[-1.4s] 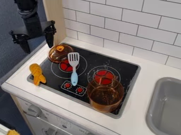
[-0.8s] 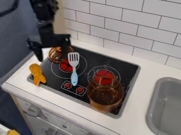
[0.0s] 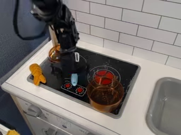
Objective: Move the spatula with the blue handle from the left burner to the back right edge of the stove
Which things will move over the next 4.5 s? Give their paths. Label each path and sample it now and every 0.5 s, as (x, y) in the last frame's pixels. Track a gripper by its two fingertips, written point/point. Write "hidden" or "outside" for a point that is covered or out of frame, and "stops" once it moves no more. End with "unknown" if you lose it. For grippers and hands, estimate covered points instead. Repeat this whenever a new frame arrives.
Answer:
spatula with blue handle: (74, 68) (74, 67) (74, 65) (83, 59) (98, 54) (110, 51) (114, 57) (114, 60) (115, 59) (114, 59)
black robot gripper: (61, 81)/(83, 80) (64, 83)/(78, 82) (67, 81)/(76, 80) (81, 74)/(90, 73) (104, 68)/(111, 65) (123, 65)/(129, 60) (126, 71)/(133, 67) (127, 74)/(133, 68) (124, 76)/(135, 65) (122, 68)/(135, 55)

